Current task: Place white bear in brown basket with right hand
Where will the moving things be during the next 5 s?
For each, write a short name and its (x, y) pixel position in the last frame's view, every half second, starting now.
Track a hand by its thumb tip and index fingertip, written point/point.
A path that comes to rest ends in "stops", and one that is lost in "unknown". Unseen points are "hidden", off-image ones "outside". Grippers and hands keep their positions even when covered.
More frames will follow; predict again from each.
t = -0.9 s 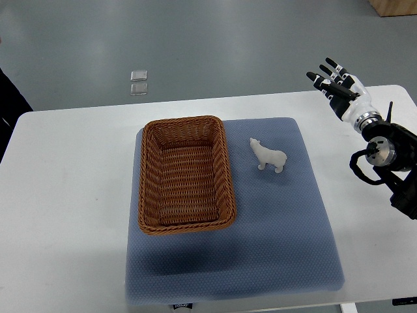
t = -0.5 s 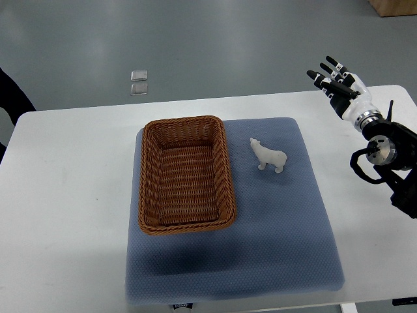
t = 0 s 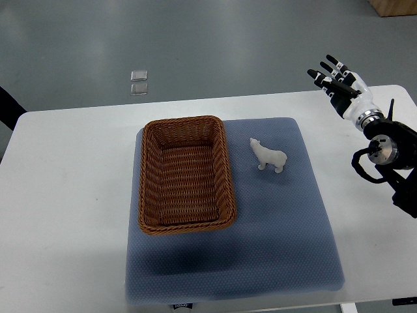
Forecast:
white toy polar bear: (268, 156) (268, 156) (268, 156) (268, 156) (268, 156) (268, 156) (268, 156) (269, 156) (271, 155) (266, 154) (224, 162)
white and black robot hand: (309, 72)/(328, 56) (312, 70)/(331, 55) (307, 73)/(324, 55) (293, 87)/(305, 58) (286, 139)/(277, 99) (287, 165)/(270, 126) (283, 176)/(262, 141) (279, 170)/(261, 143) (277, 168)/(264, 143) (271, 166)/(259, 142) (233, 173)/(214, 149)

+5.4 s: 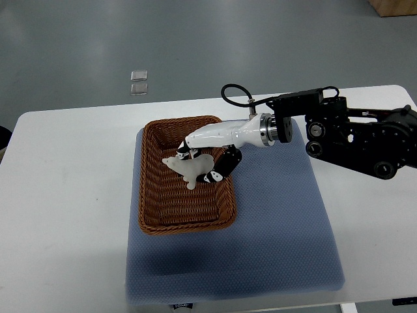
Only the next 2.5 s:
white toy polar bear: (190, 169) (192, 183) (193, 197) (194, 203) stops
white and black robot hand: (201, 179)/(178, 155) (212, 164)/(185, 136) (222, 150)/(192, 118) (255, 110)/(244, 78) (291, 77)/(304, 52) (301, 76)/(320, 61)

